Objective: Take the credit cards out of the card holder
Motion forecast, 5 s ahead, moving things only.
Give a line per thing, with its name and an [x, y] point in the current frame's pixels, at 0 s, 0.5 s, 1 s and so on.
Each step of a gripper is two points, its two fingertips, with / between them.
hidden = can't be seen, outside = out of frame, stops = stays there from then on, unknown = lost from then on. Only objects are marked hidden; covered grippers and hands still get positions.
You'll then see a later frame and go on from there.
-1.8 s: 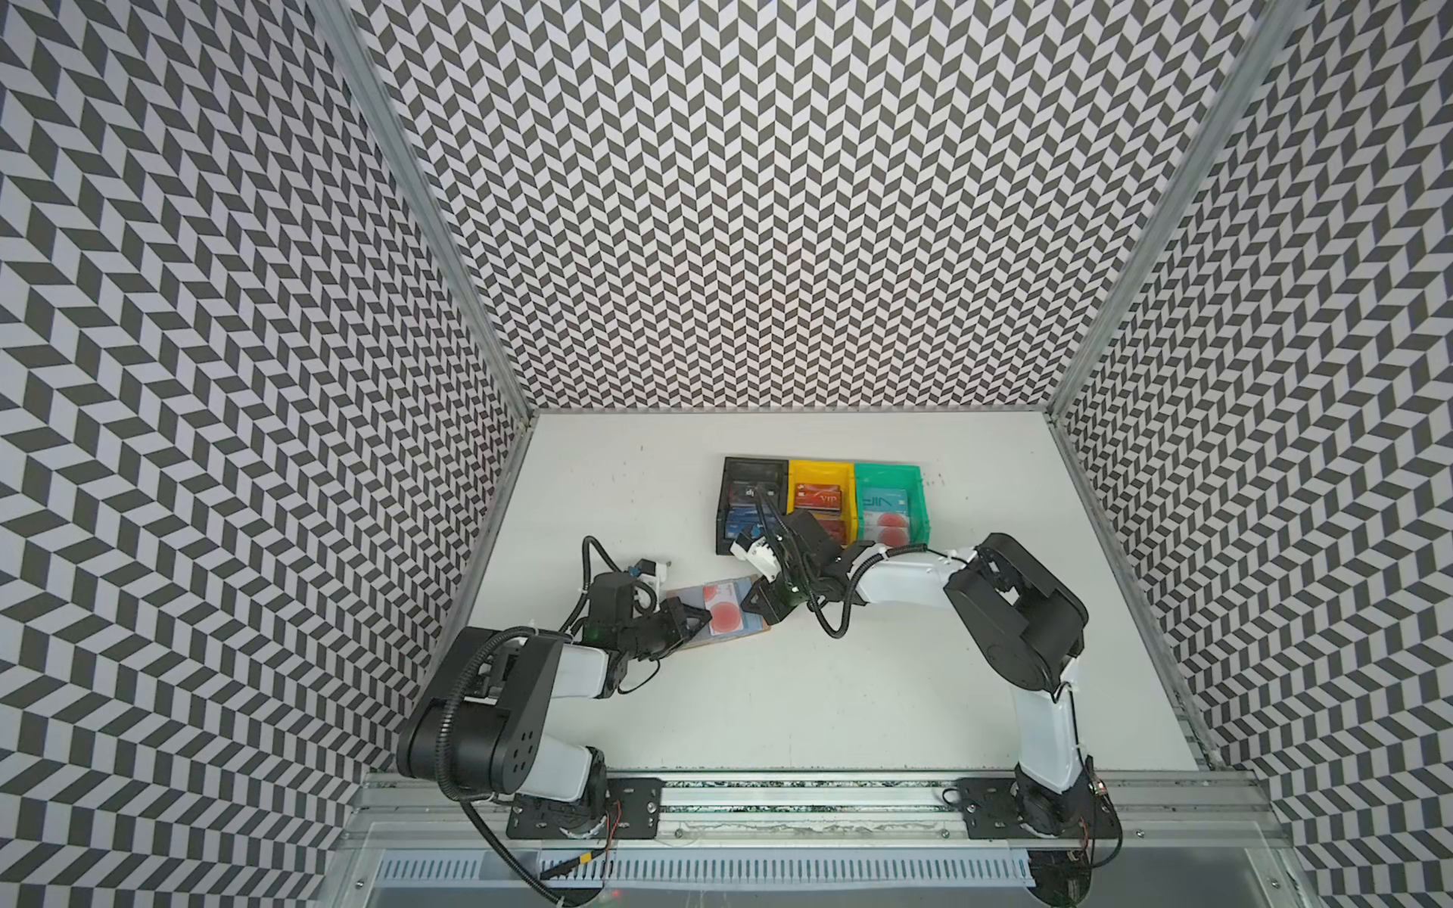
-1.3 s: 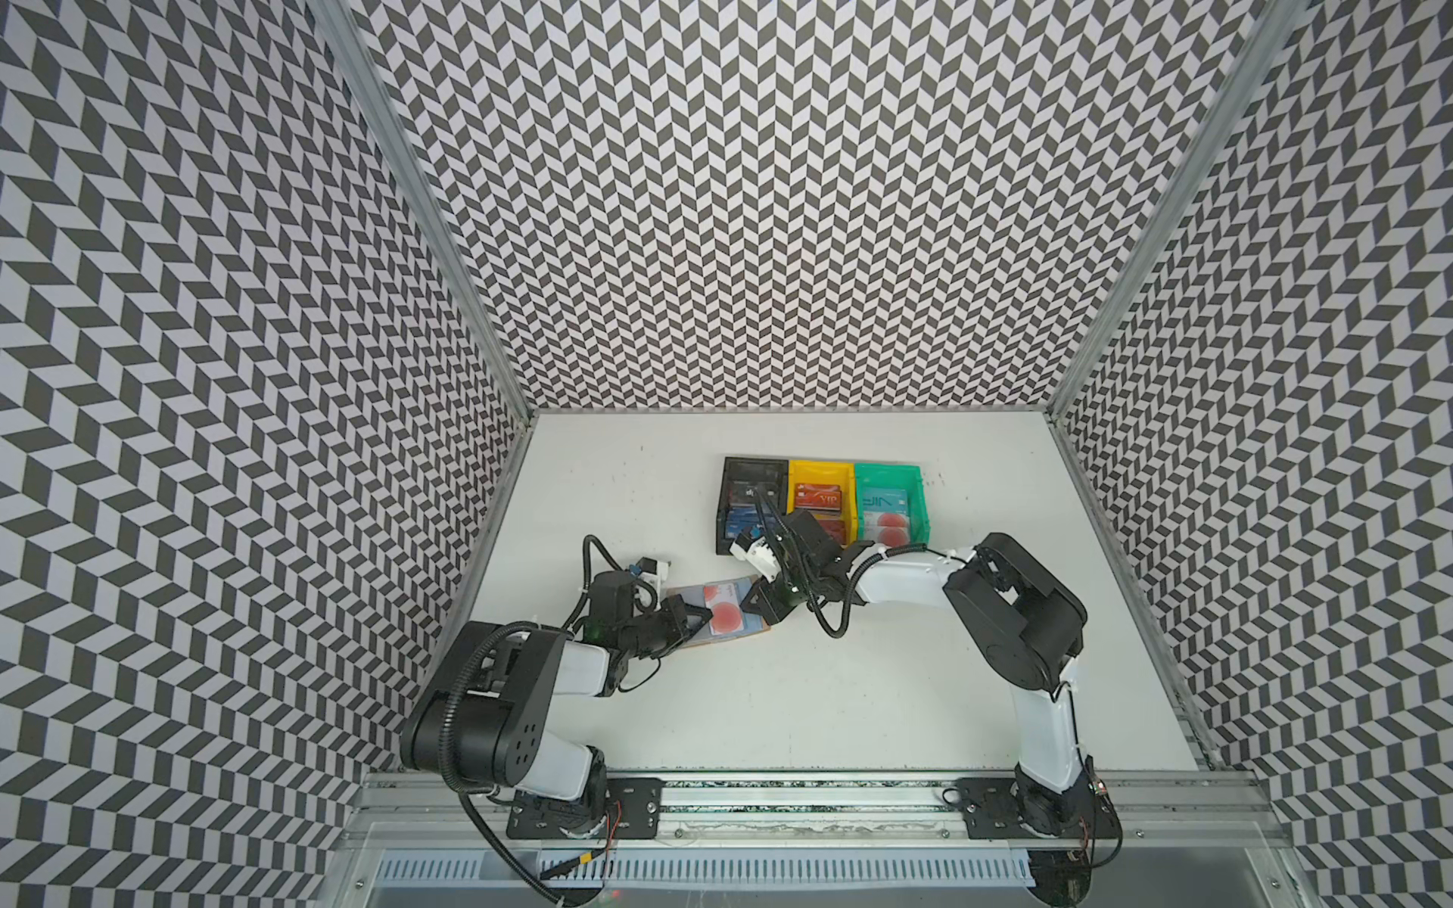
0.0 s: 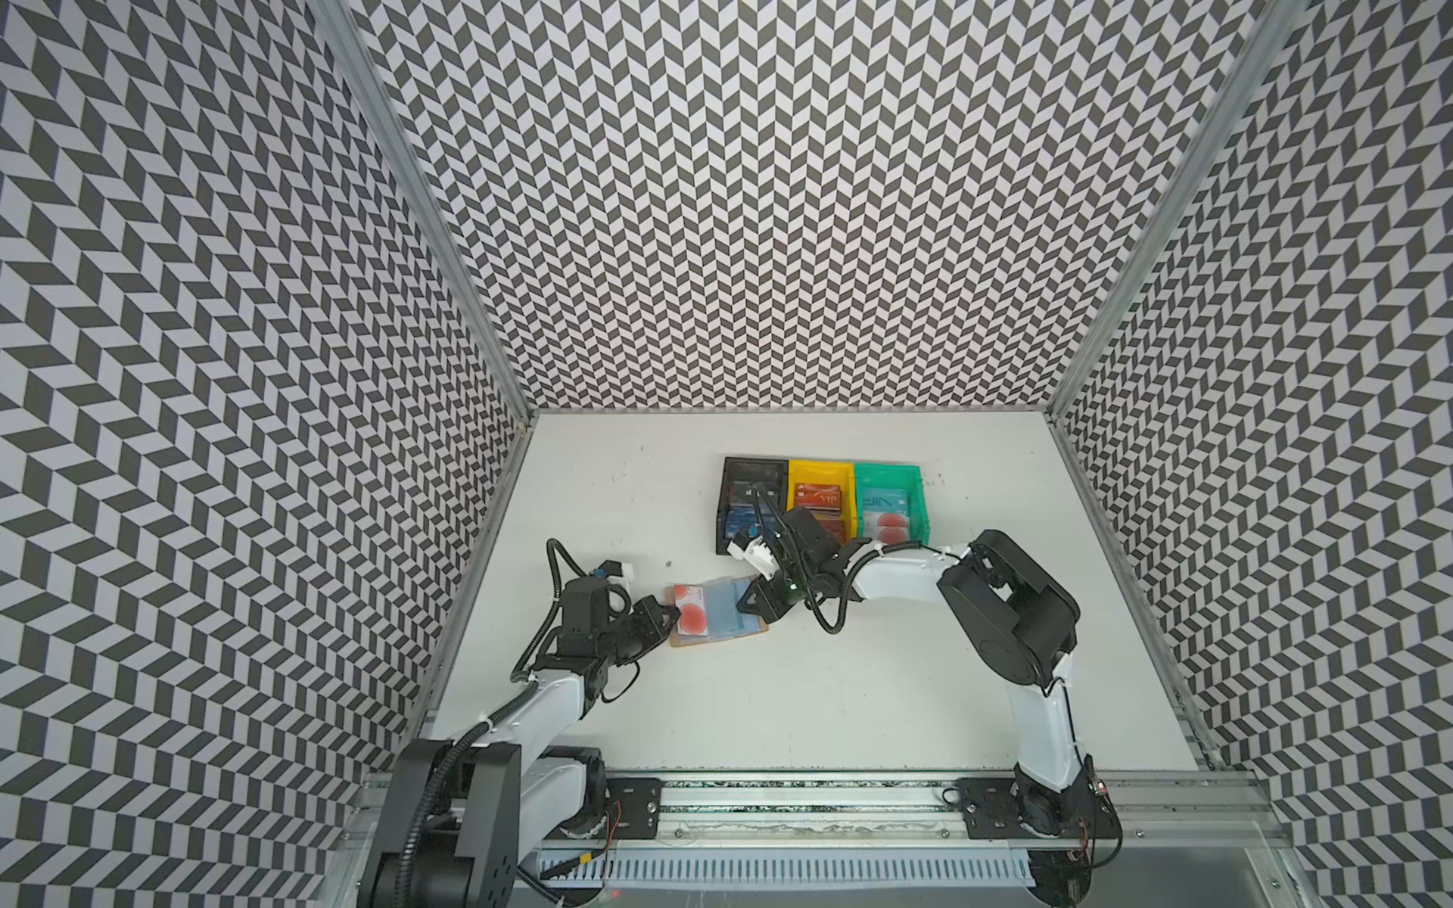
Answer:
red and white card: [690, 611] [682, 598] [675, 572] [694, 564] [731, 551] [743, 547] [747, 549] [749, 551] [771, 530] [828, 509] [867, 524]
robot's left gripper: [678, 613]/[678, 612] [671, 600]/[671, 600] [660, 564]/[660, 563] [682, 574]/[682, 574] [718, 553]/[718, 553] [727, 550]/[727, 550] [731, 553]/[731, 553] [733, 556]/[733, 556] [720, 570]/[726, 567] stops
robot's right gripper: [739, 609]/[740, 609] [737, 609]/[738, 609] [737, 611]/[738, 610] [756, 591]/[760, 588] [781, 544]/[788, 537] [772, 566]/[776, 559] [757, 566]/[760, 560] [753, 565]/[753, 565] [773, 535]/[774, 534] [845, 517]/[846, 515] [909, 519]/[909, 517]

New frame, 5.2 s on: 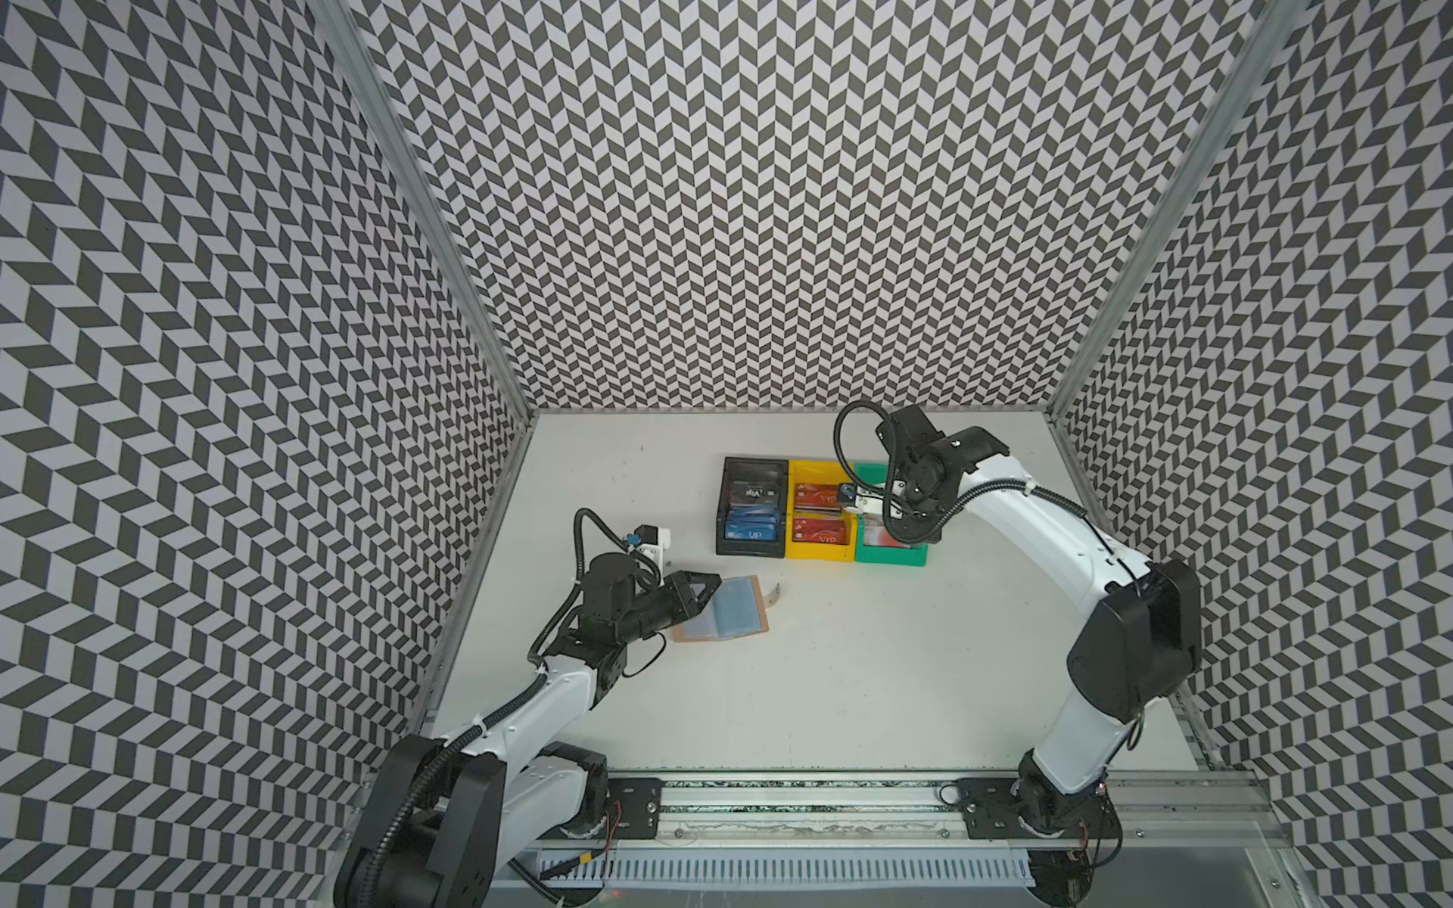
robot's left gripper: [714, 581]/[720, 579] [713, 586]/[718, 583] [712, 584]/[717, 581] [711, 583]/[716, 580] [711, 581]/[716, 579] [711, 584]/[716, 581] [711, 585]/[715, 583] [708, 581]/[713, 579] [708, 584]/[711, 582] [701, 609]/[703, 608] [689, 616]/[691, 615]
robot's right gripper: [907, 522]/[907, 520] [908, 530]/[908, 528] [904, 538]/[904, 536] [902, 545]/[902, 543] [900, 546]/[899, 539] [901, 540]/[901, 527] [898, 527]/[899, 506] [895, 532]/[897, 508] [879, 526]/[881, 507] [801, 572]/[801, 570] [761, 598]/[762, 597]

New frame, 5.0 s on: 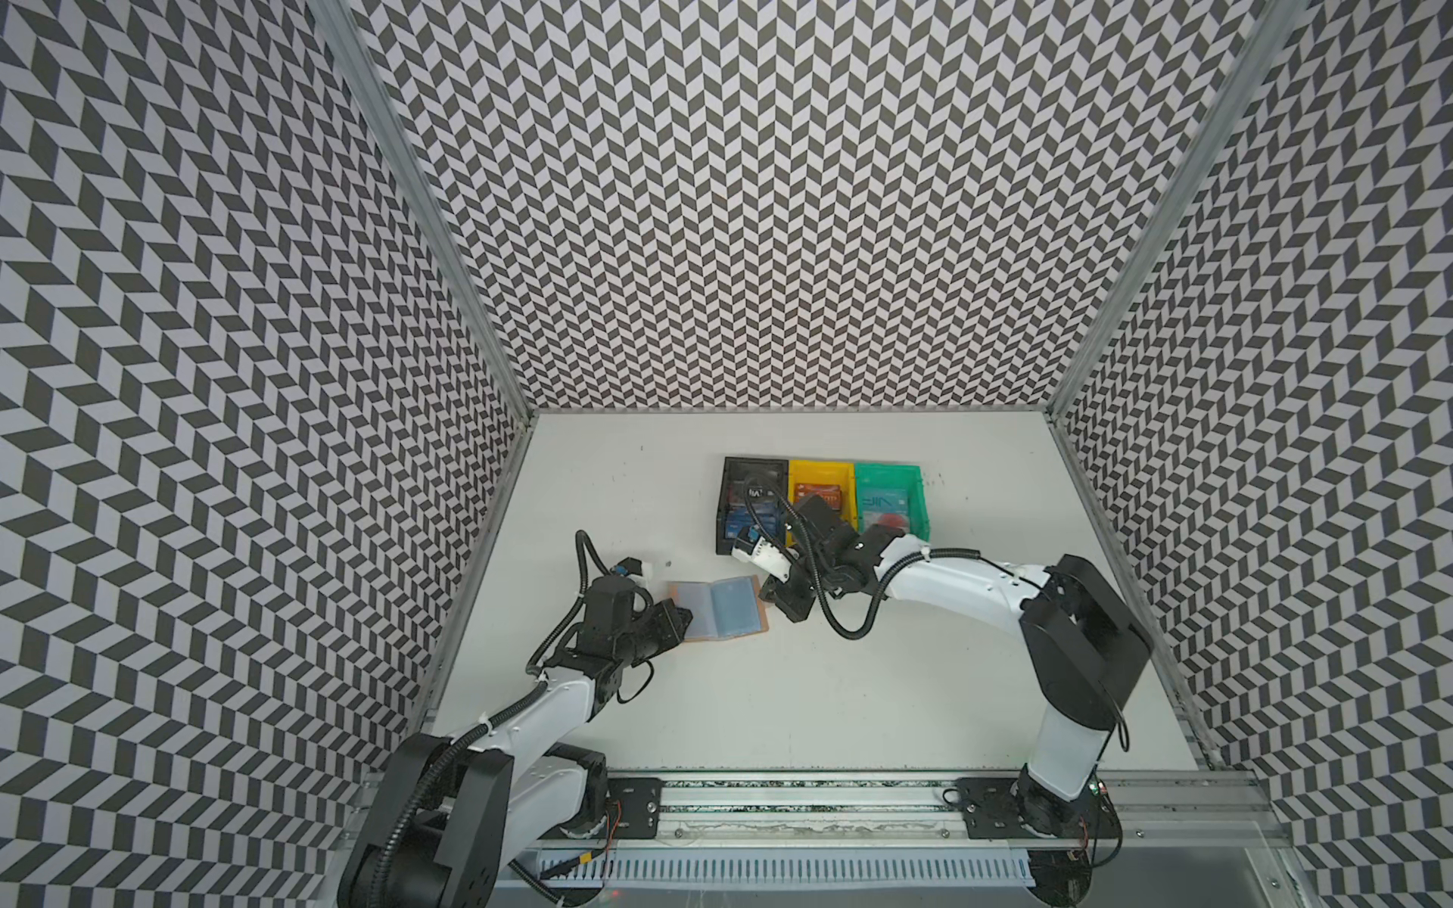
robot's left gripper: [689, 616]/[691, 615] [688, 625]/[690, 624] [689, 623]/[690, 622] [689, 622]/[690, 622] [690, 622]/[690, 622] [690, 621]/[691, 621] [685, 569]/[690, 567] [703, 609]/[711, 605] [706, 616]/[712, 611] stops

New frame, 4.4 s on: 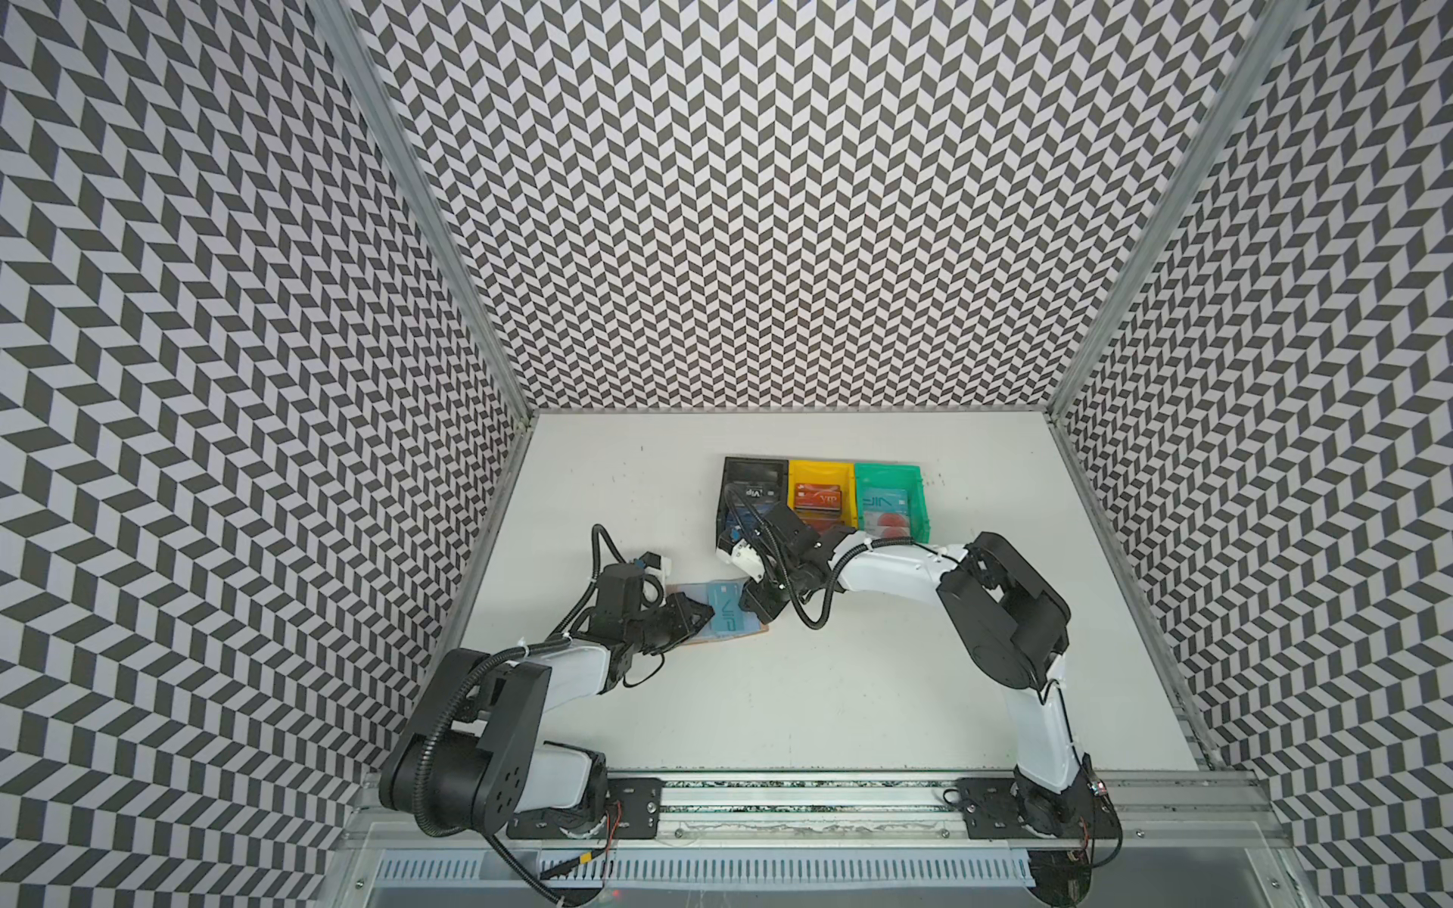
teal card: [724, 606] [724, 606] [724, 606] [716, 605] [703, 604] [694, 600] [700, 579] [733, 560] [756, 556] stops
robot's left gripper: [709, 614]/[713, 611] [714, 613]/[715, 613] [713, 612]/[713, 612] [704, 611]/[704, 611] [691, 607]/[691, 607] [680, 602]/[680, 601] [683, 584]/[683, 584] [725, 566]/[725, 566] [741, 561]/[741, 561] stops
robot's right gripper: [741, 607]/[742, 607] [742, 607]/[743, 606] [744, 605]/[745, 604] [745, 605]/[746, 604] [745, 605]/[746, 604] [746, 605]/[747, 604] [764, 598]/[768, 594] [788, 534]/[796, 527] [782, 561]/[787, 555] stops

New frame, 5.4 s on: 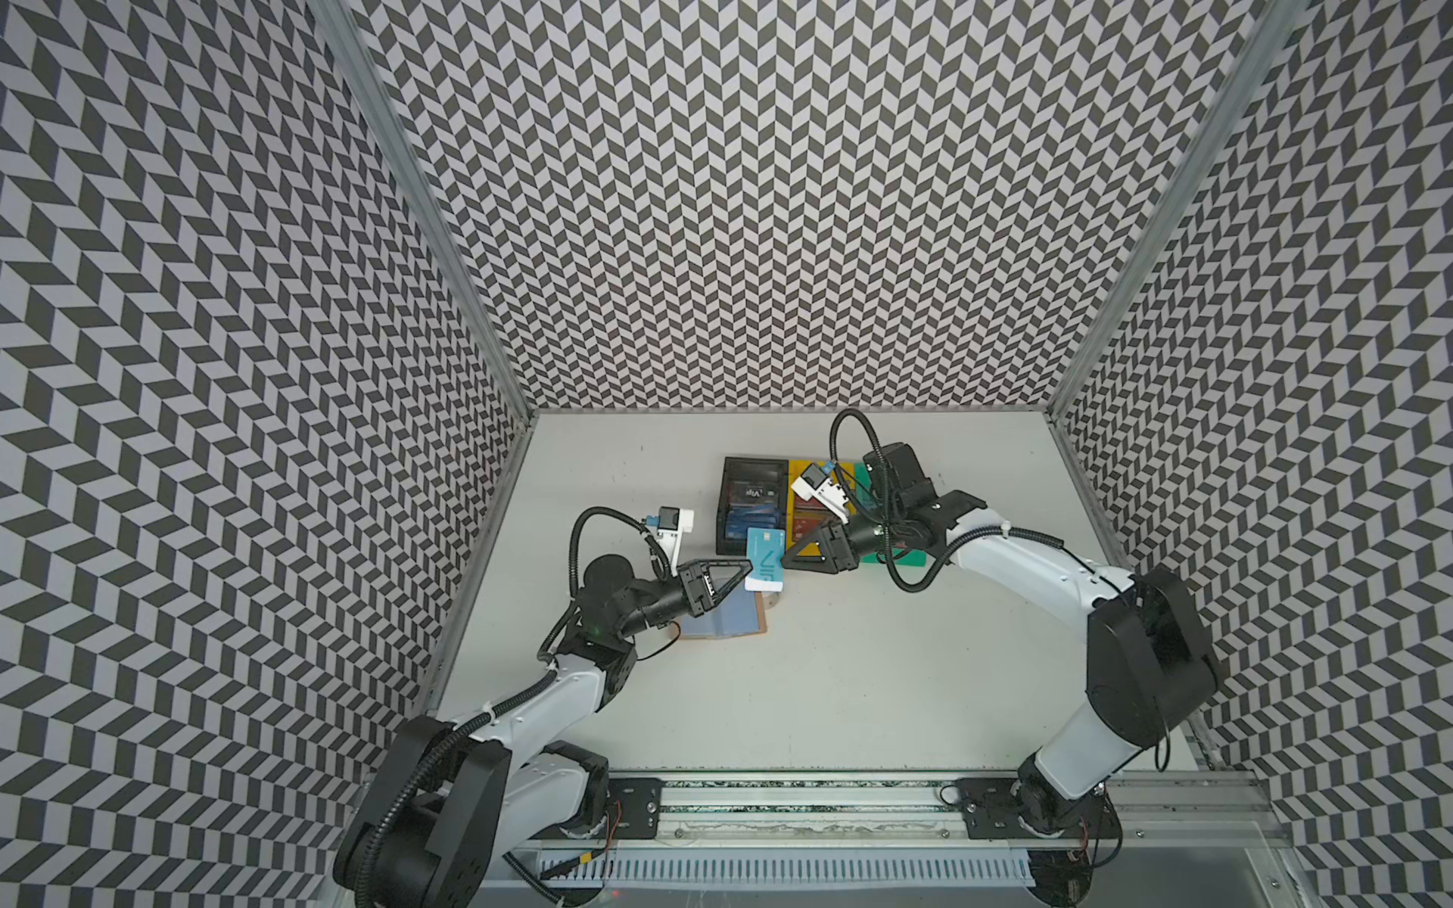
teal card: [765, 561] [775, 563] [778, 566] [780, 561] [788, 535] [782, 526] [767, 532] [767, 536] [767, 538] [780, 552] [788, 559]
robot's left gripper: [751, 565]/[751, 565] [763, 568]/[763, 568] [764, 570]/[764, 570] [758, 571]/[762, 571] [747, 563]/[755, 563] [755, 555]/[763, 557] [758, 548]/[765, 550] [761, 548]/[761, 548] [762, 554]/[762, 554] [773, 570]/[773, 570] [781, 571]/[781, 571]
robot's right gripper: [782, 563]/[786, 558] [777, 559]/[780, 555] [776, 556]/[778, 554] [777, 553]/[777, 553] [791, 516]/[792, 516] [784, 516]/[785, 516] [767, 525]/[768, 525] [766, 523]/[767, 523] [791, 505]/[798, 504] [803, 523]/[809, 520] [799, 545]/[803, 542]

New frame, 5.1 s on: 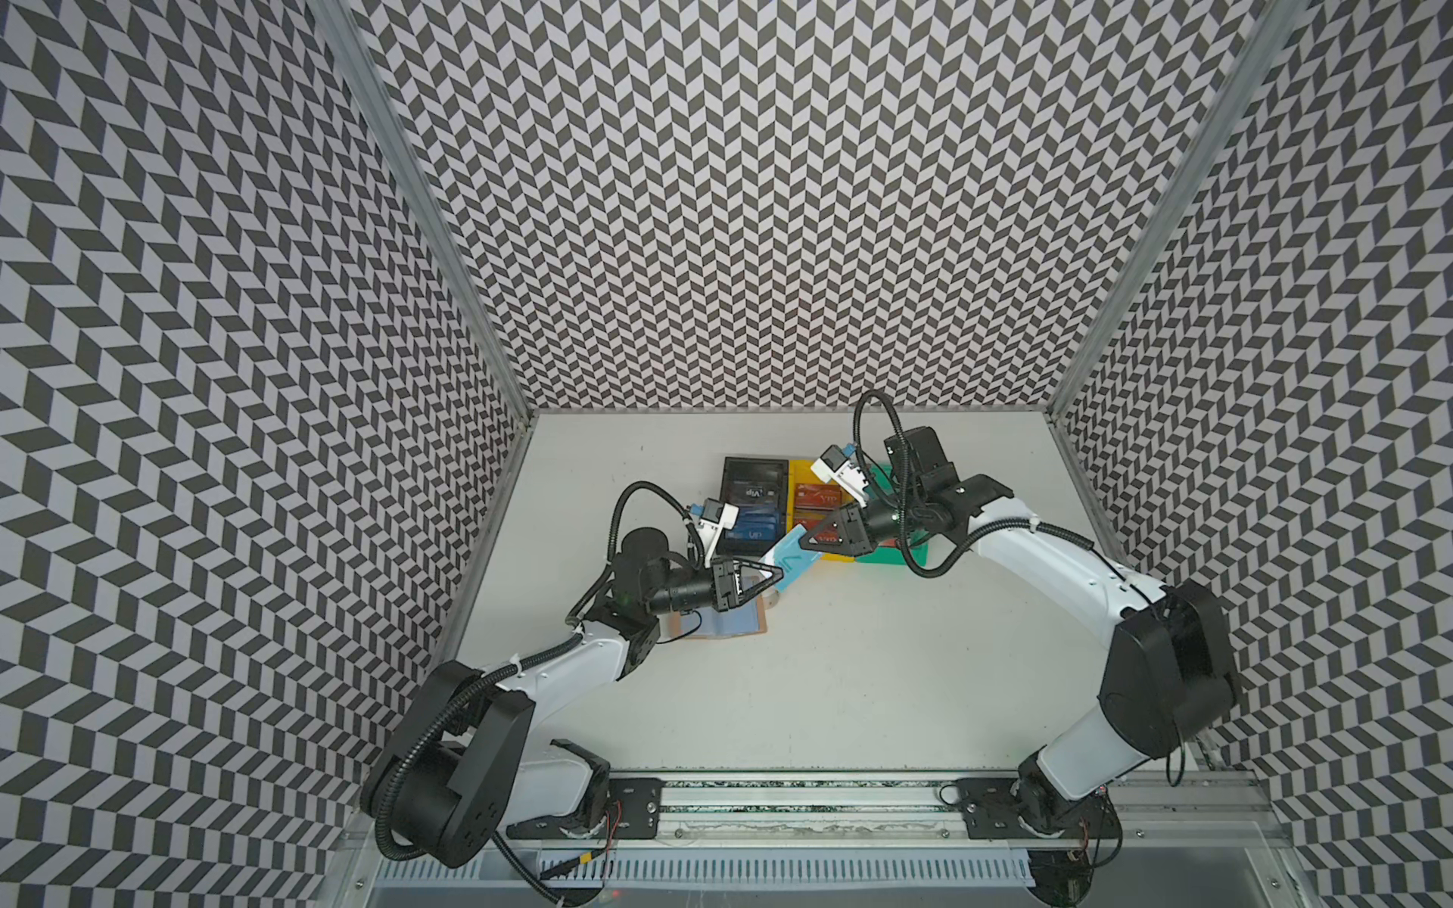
teal card: [790, 561] [790, 563] [823, 533] [878, 508] stops
robot's left gripper: [782, 573]/[782, 573] [775, 568]/[779, 569] [735, 560]/[746, 557] [709, 562]/[723, 557] [707, 570]/[722, 563] [710, 575]/[724, 568] [710, 575]/[724, 568] [710, 576]/[724, 569] [711, 576]/[724, 569] [697, 569]/[714, 563] [641, 541]/[675, 538]
robot's right gripper: [799, 545]/[801, 543] [799, 549]/[800, 548] [849, 509]/[850, 508] [908, 490]/[909, 491] [899, 480]/[900, 481] [886, 480]/[887, 481] [889, 482]/[890, 483] [889, 472]/[895, 476] [890, 479]/[896, 481] [902, 471]/[911, 471] [965, 525]/[981, 525]

